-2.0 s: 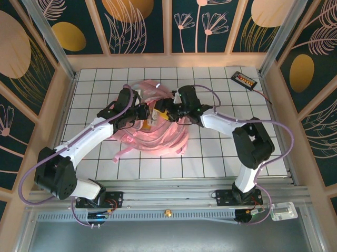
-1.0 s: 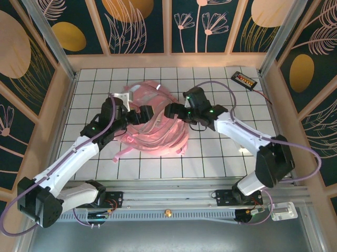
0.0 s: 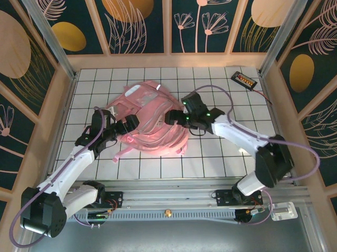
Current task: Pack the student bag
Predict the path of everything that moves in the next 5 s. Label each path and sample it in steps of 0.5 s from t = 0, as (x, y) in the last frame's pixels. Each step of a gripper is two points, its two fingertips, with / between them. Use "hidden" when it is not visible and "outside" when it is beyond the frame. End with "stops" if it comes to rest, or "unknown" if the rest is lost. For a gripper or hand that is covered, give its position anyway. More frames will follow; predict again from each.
pink backpack: (148, 118) (148, 118) (148, 118) (148, 118) (144, 118) (141, 118) (154, 116) (158, 115) (158, 115) (158, 115) (162, 117)
robot's left gripper: (122, 126)/(136, 119) (121, 125)/(134, 117) (123, 127)/(135, 119) (124, 127)/(136, 119) (124, 127)/(136, 120) (124, 128)/(136, 120) (126, 128)/(137, 120) (133, 124)/(143, 117) (140, 122)/(147, 118) (144, 120)/(150, 118) (152, 121)/(152, 121)
robot's right gripper: (167, 119)/(184, 122) (160, 113)/(177, 116) (164, 117)/(175, 119) (159, 118)/(169, 121) (155, 118)/(161, 123) (154, 118)/(154, 119) (174, 110)/(175, 110) (174, 110)/(184, 114) (169, 115)/(184, 116) (158, 127)/(172, 126) (160, 135)/(171, 135)

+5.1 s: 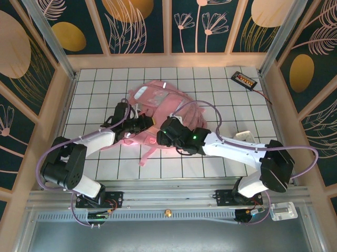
robot's left gripper: (154, 122)/(154, 122) (155, 123)/(155, 123) (155, 124)/(155, 124) (154, 123)/(154, 123) (153, 122)/(153, 122) (152, 123)/(152, 123) (152, 122)/(152, 122) (152, 121)/(152, 121) (145, 117)/(146, 117) (140, 122)/(146, 119) (149, 126)/(153, 120)
robot's right gripper: (161, 136)/(170, 137) (161, 135)/(169, 137) (160, 136)/(166, 138) (159, 136)/(163, 136) (159, 134)/(162, 135) (161, 134)/(161, 134) (169, 132)/(169, 132) (176, 130)/(176, 130) (162, 137)/(162, 137) (159, 137)/(159, 137) (159, 136)/(159, 136)

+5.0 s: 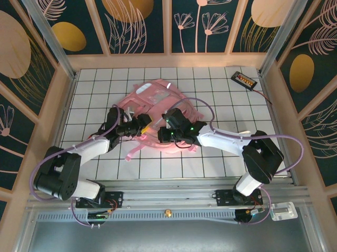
robot's left gripper: (149, 126)/(153, 120) (152, 123)/(152, 123) (152, 122)/(152, 122) (150, 121)/(150, 121) (147, 122)/(147, 122) (146, 122)/(146, 122) (128, 99)/(137, 96) (124, 121)/(134, 110) (130, 121)/(134, 109) (133, 119)/(135, 110) (135, 114)/(135, 114)
robot's right gripper: (159, 136)/(159, 136) (164, 135)/(164, 135) (176, 128)/(176, 128) (177, 124)/(177, 124) (181, 120)/(181, 120) (185, 118)/(185, 118) (160, 137)/(160, 137) (153, 131)/(153, 131) stops

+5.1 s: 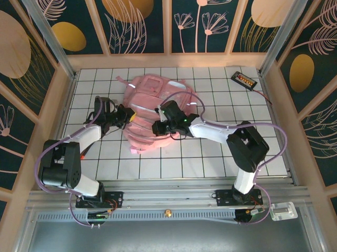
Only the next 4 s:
robot's left gripper: (135, 114)/(135, 114) (135, 114)/(135, 114) (135, 115)/(135, 115) (134, 116)/(134, 116) (134, 116)/(134, 116) (130, 120)/(139, 111) (111, 113)/(125, 106) (82, 125)/(100, 117) (80, 125)/(98, 118)
robot's right gripper: (154, 130)/(154, 130) (171, 124)/(171, 124) (174, 119)/(174, 119) (177, 115)/(182, 116) (186, 103)/(194, 105) (194, 106)/(205, 105) (206, 108)/(224, 106) (230, 106)/(248, 109) (225, 118)/(242, 120)

